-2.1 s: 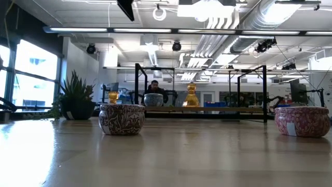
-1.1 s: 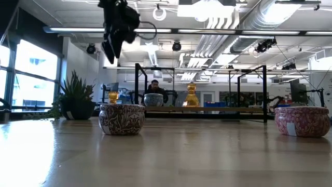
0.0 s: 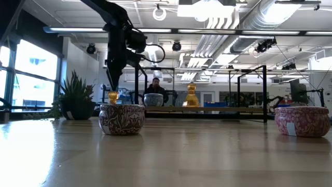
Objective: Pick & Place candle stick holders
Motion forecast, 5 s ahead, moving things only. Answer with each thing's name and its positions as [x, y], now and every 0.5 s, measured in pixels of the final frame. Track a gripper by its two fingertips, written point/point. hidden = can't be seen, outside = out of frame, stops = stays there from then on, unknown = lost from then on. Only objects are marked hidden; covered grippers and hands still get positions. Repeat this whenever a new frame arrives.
amber glass candlestick holder: [113, 106] [113, 106] [113, 106] [113, 106] [110, 105] [108, 104] [106, 103] [103, 95] [100, 91] [106, 78] [139, 22]
robot's left gripper: [115, 89]/[116, 86] [114, 94]/[115, 91] [109, 99]/[111, 96] [109, 103]/[110, 101] [109, 102]/[110, 101] [110, 102]/[110, 101] [104, 97]/[104, 95] [100, 88]/[100, 85] [97, 86]/[96, 82] [100, 75]/[99, 68] [137, 19]/[131, 7]

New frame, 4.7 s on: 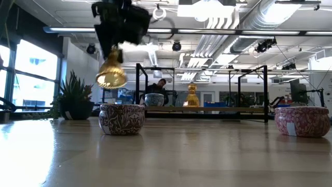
amber glass candlestick holder: [112, 71] [148, 4] [144, 0] [145, 2] [144, 2] [140, 2] [139, 1] [139, 0] [147, 1] [150, 0] [151, 0]
robot's left gripper: [110, 65]/[108, 56] outside outside outside outside outside outside outside outside outside outside

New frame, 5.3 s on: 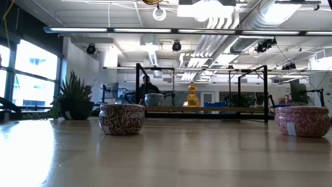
amber glass candlestick holder: [153, 0] [155, 0] [157, 0] [159, 0] [160, 0] hidden hidden [261, 0] [260, 32] [252, 53] [243, 67]
robot's left gripper: outside outside outside outside outside outside outside outside outside [97, 9]/outside [96, 7]/outside
robot's right gripper: outside/[148, 1] outside/[149, 3] outside/[150, 3] outside/[150, 2] outside/[151, 4] outside outside outside [242, 38]/[254, 39] [228, 56]/[240, 59] [226, 71]/[237, 73]

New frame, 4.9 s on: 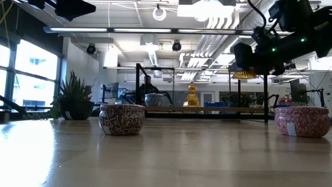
amber glass candlestick holder: [244, 65] [240, 74] [236, 82] [230, 85] [228, 86] [223, 84] [216, 88] [210, 93] [212, 94] [216, 94] [219, 95]
robot's right gripper: [229, 69]/[240, 72] [226, 87]/[239, 88] [223, 91]/[236, 91] [215, 90]/[228, 90] [213, 92]/[226, 92] [209, 88]/[222, 89] [197, 98]/[210, 97] [199, 97]/[212, 96] [202, 98]/[215, 96] [206, 99]/[219, 97] [210, 99]/[223, 98]

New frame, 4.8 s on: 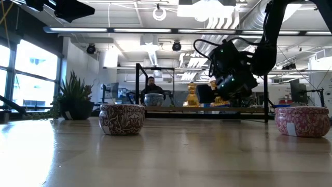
amber glass candlestick holder: [218, 95] [221, 96] [224, 96] stops
robot's left gripper: [95, 10]/outside [95, 10]/outside [95, 10]/outside [95, 11]/outside [95, 10]/outside [95, 11]/outside [95, 11]/outside [95, 12]/outside [94, 13]/outside [98, 23]/[83, 4] [99, 29]/[84, 12]
robot's right gripper: [208, 99]/[221, 98] [213, 100]/[225, 99] [216, 101]/[228, 99] [214, 101]/[229, 99] [214, 96]/[229, 94] [214, 68]/[229, 66] [211, 11]/[223, 15] outside outside [306, 8]/[281, 35] [309, 65]/[293, 82]

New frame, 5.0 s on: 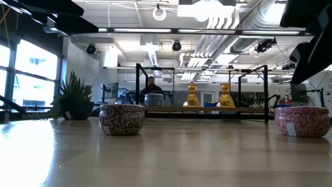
pink patterned round tin: [302, 122] [302, 122] [302, 122] [302, 122] [302, 122] [299, 122] [294, 122] [281, 121] [261, 120] [231, 118] [229, 118]
robot's left gripper: [99, 29]/[84, 12] [98, 29]/[83, 11] [98, 29]/[82, 10] [97, 30]/[79, 9] [97, 30]/[79, 9] [97, 30]/[79, 9] [97, 30]/[79, 9] [97, 30]/[79, 9] [97, 30]/[78, 9] [97, 42]/[77, 24] [99, 39]/[78, 20]
robot's right gripper: [309, 65]/[293, 82] [295, 81]/[292, 97] [280, 67]/[275, 87] outside/[319, 96] outside/[323, 103] outside/[322, 134] [305, 125]/[299, 126] [283, 119]/[281, 117] [263, 124]/[267, 120] [249, 119]/[251, 117] [246, 119]/[249, 116]

